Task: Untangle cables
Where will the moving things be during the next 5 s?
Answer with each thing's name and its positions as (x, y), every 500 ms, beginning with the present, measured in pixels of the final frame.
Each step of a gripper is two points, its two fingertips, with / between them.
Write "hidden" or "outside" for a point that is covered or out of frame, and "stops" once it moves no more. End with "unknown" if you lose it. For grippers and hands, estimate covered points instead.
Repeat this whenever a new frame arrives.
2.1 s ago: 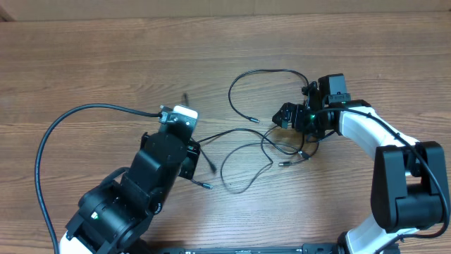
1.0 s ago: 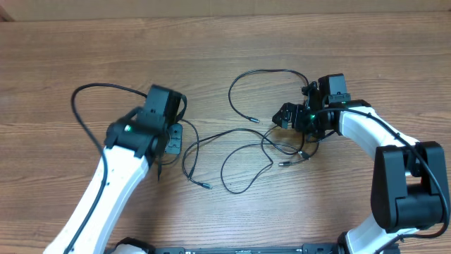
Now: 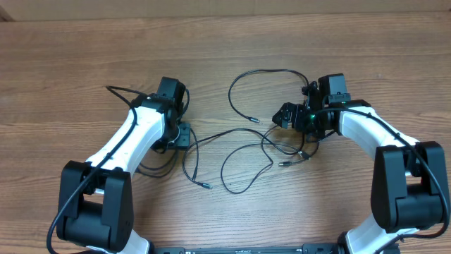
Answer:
robot's left gripper: (169, 144)/(184, 144) (174, 132)/(189, 129) (176, 131)/(188, 126) (177, 133)/(187, 124) (179, 132)/(187, 124) (184, 137)/(193, 129) (182, 140)/(194, 129) (185, 129)/(196, 119) (191, 139)/(200, 129) (190, 141)/(199, 131) (195, 137)/(195, 137)

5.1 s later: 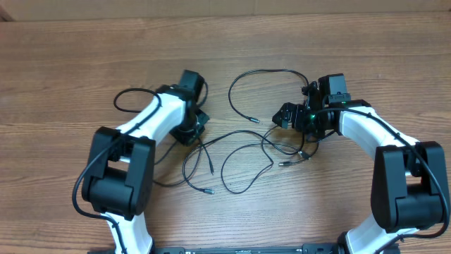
short black cable: (171, 150) (134, 153) (130, 154) stops
robot's left gripper: (194, 135)/(194, 135) (160, 134)/(161, 133) (144, 137)/(148, 131) (130, 137)/(140, 127) (151, 149)/(182, 136) (143, 157)/(174, 146) (141, 158)/(171, 143) (157, 173)/(176, 162) (160, 173)/(176, 163) (160, 171)/(171, 166) (161, 169)/(170, 165)

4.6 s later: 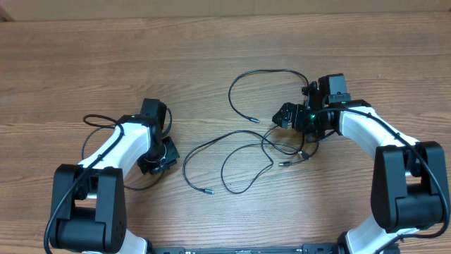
short black cable: (127, 154) (127, 154) (125, 155) (113, 123) (94, 115) (76, 107) (58, 99) (68, 99) (81, 101) (86, 101) (87, 101)
robot's left gripper: (161, 170)/(169, 166) (163, 168)/(168, 165) (165, 164)/(165, 164) (137, 116)/(137, 116) (84, 71)/(84, 71) (47, 88)/(47, 88) (83, 107)/(84, 107) (91, 111)/(101, 107) (84, 114)/(112, 103) (89, 120)/(103, 113) (71, 145)/(79, 138)

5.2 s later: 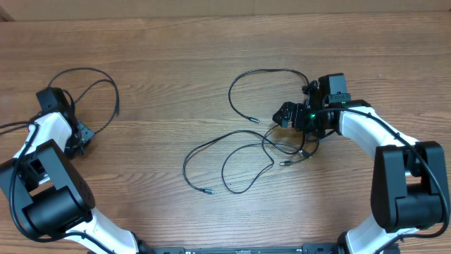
robot's left gripper: (73, 152)/(79, 147) (74, 148)/(87, 137) (127, 123)/(127, 123) (182, 155)/(182, 155) (197, 160)/(202, 158) stops
robot's right gripper: (275, 119)/(300, 126) (275, 119)/(300, 126) (275, 119)/(300, 126) (275, 119)/(300, 126) (275, 119)/(300, 126) (274, 118)/(298, 125) (264, 116)/(282, 124) (299, 120)/(327, 128) (306, 122)/(335, 129) (290, 120)/(312, 127) (277, 125)/(279, 125)

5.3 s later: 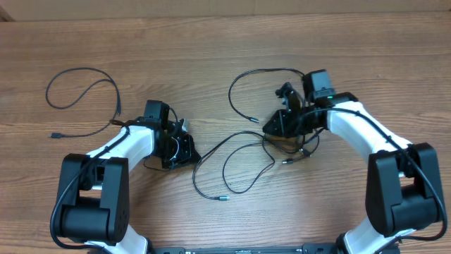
long black cable with silver plugs: (254, 130) (254, 130) (254, 130) (254, 130) (254, 130) (255, 129) (254, 128) (250, 131) (246, 133) stops
thin black USB cable: (271, 153) (271, 153) (271, 153) (271, 153) (271, 153) (270, 153) (267, 153) (256, 151) (245, 148) (251, 150) (252, 150)
robot's right gripper: (265, 130)/(267, 130) (267, 133)/(272, 132) (270, 137)/(275, 136) (270, 139)/(274, 139) (267, 140)/(271, 139) (265, 141)/(269, 140) (267, 139)/(267, 138) (255, 140)/(255, 140) (233, 131)/(233, 131) (238, 136)/(249, 136) (245, 132)/(259, 132)

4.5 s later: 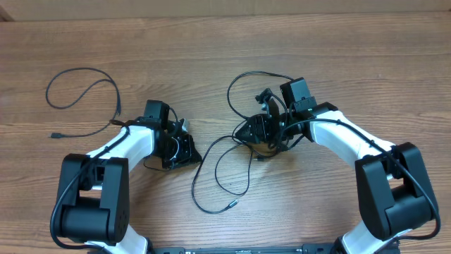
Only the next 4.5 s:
robot's left gripper: (198, 161)/(200, 159) (198, 161)/(200, 159) (198, 161)/(201, 159) (197, 161)/(202, 159) (186, 138)/(186, 138) (208, 103)/(208, 103) (237, 113)/(237, 113) (235, 112)/(241, 115) (237, 111)/(241, 113) (237, 115)/(243, 119)
robot's right gripper: (238, 136)/(249, 136) (245, 132)/(259, 132) (283, 115)/(298, 125) (315, 121)/(340, 135) (318, 121)/(344, 135) stops

